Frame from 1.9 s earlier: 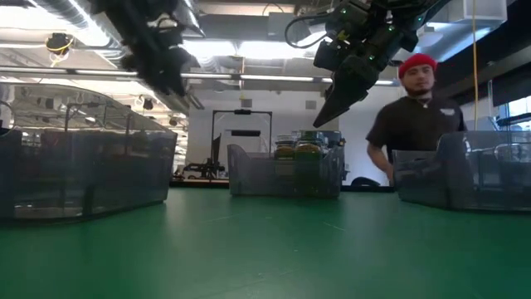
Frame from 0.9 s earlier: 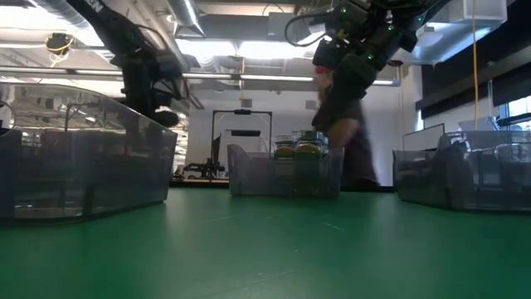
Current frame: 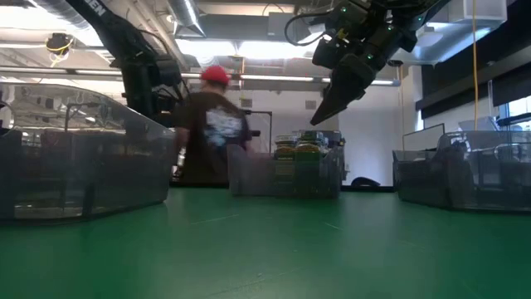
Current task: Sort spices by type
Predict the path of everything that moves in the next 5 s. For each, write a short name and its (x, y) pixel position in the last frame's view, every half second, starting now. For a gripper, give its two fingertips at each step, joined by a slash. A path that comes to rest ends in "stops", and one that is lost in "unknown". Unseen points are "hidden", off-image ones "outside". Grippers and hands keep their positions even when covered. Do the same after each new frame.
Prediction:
glass spice jar with green label: hidden (191, 132) (244, 111) (267, 138) (275, 160) (281, 163) (285, 162) stops
robot's left gripper: (145, 148)/(155, 151) (188, 113)/(194, 110) (239, 86)/(242, 79) (259, 120)/(263, 114) (268, 142)/(273, 138) (269, 137)/(276, 132) (229, 96)/(232, 84) (146, 87)/(145, 68) (48, 95)/(66, 88) outside/(21, 116) outside/(15, 138)

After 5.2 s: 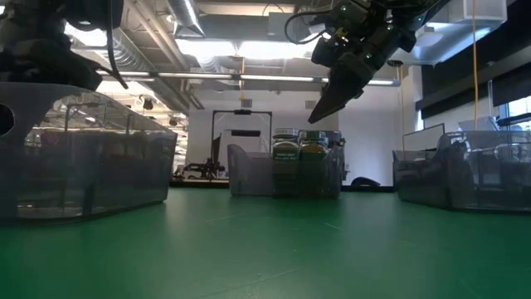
dark green spice tin: hidden hidden hidden (18, 143) (61, 99) (104, 91) (108, 122) (99, 148) (94, 164) stops
robot's left gripper: outside/(9, 143) outside/(10, 143) (13, 144)/(17, 144) (20, 134)/(21, 132) (65, 75)/(66, 70) (135, 62)/(129, 52) (118, 115)/(108, 112) (109, 142)/(98, 143) (117, 133)/(100, 129) (123, 79)/(108, 62) (95, 45)/(73, 18)

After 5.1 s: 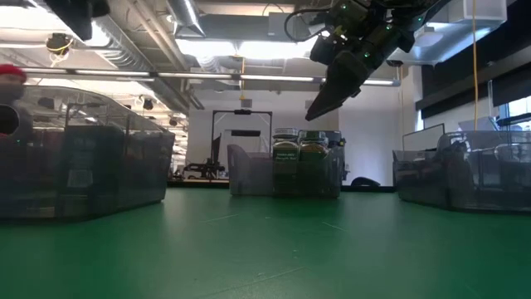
robot's left gripper: (85, 38)/(59, 6) outside outside outside outside outside outside outside outside outside outside

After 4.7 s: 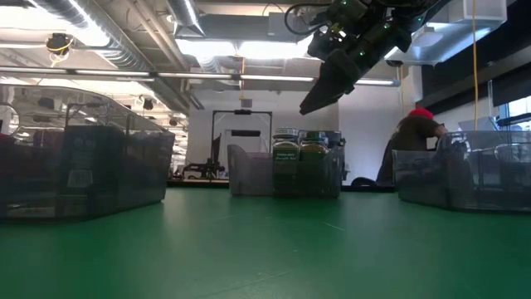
dark green black pepper tin: hidden hidden hidden hidden hidden (66, 71) (63, 152) (51, 162) stops
robot's left gripper: outside outside outside outside outside (76, 69)/(60, 63) (76, 126)/(62, 124) (63, 150)/(44, 151) (67, 148)/(37, 148) (70, 109)/(41, 97) (74, 82)/(49, 60)
robot's right gripper: (301, 108)/(302, 113) (301, 108)/(302, 114) (301, 108)/(302, 114) (301, 108)/(302, 114) (301, 108)/(302, 114) (300, 110)/(301, 115) (297, 119)/(298, 123) stops

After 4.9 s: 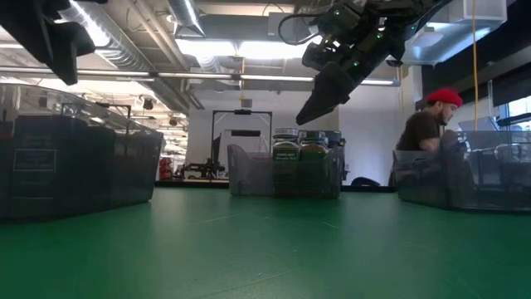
robot's left gripper: (71, 84)/(45, 62) (39, 77)/(4, 43) outside outside outside outside outside outside outside outside outside

